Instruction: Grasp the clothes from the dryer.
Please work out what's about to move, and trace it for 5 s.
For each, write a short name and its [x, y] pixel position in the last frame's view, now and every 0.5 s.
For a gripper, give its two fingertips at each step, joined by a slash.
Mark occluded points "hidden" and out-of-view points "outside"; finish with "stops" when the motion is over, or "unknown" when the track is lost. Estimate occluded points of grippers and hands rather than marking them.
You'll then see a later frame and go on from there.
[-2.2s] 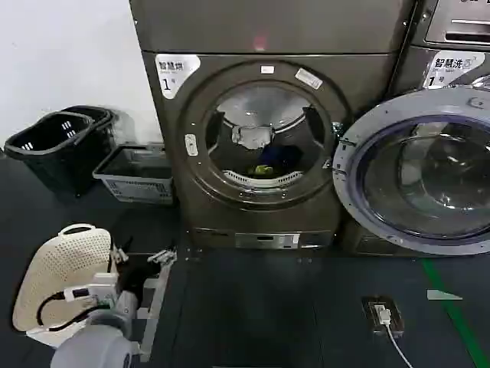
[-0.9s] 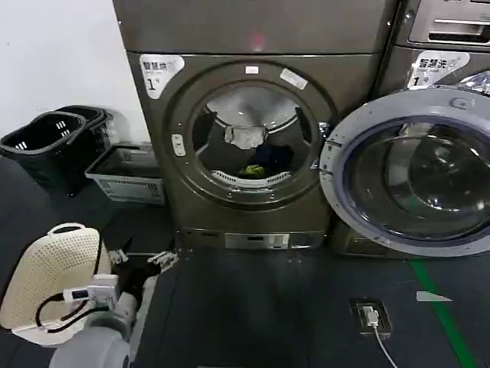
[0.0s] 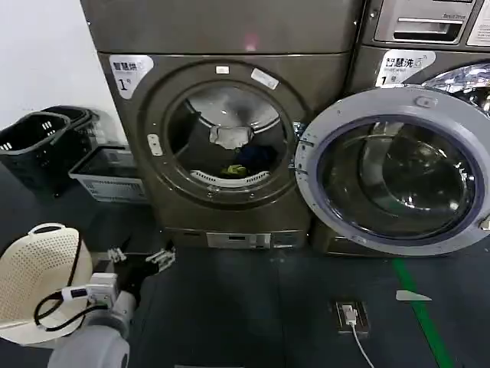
yellow cloth: [235, 171] [225, 171] [221, 171] [219, 171] [218, 175] [217, 181] [219, 187] [219, 193] [217, 201] [216, 210] [217, 219]

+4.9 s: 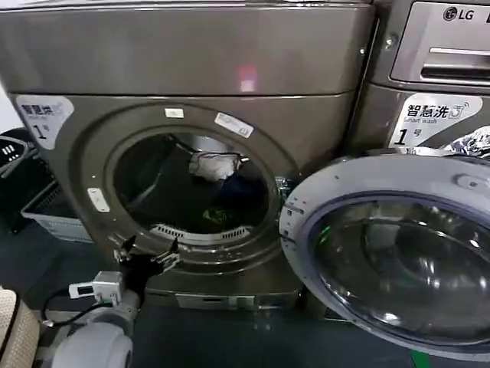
yellow cloth: [217, 217] [216, 226] [214, 237] [211, 246] [210, 252] [209, 252] [209, 252] [209, 252] [209, 252] [216, 244] [224, 234]
robot's left gripper: [137, 233]/[168, 234] [138, 232]/[169, 233] [140, 232]/[171, 233] [154, 218]/[183, 220] [165, 210]/[189, 223] [187, 210]/[194, 234] [205, 220]/[201, 245] [206, 233]/[200, 258] [203, 240]/[199, 264] [209, 254]/[209, 254] [213, 252]/[213, 252]

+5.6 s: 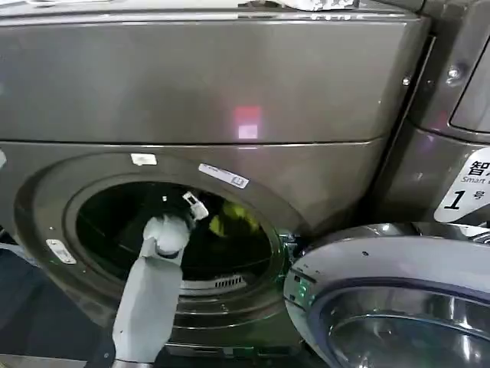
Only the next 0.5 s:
yellow cloth: [234, 222] [209, 209]
robot's left gripper: [224, 192]/[224, 192] [197, 165]/[197, 165]

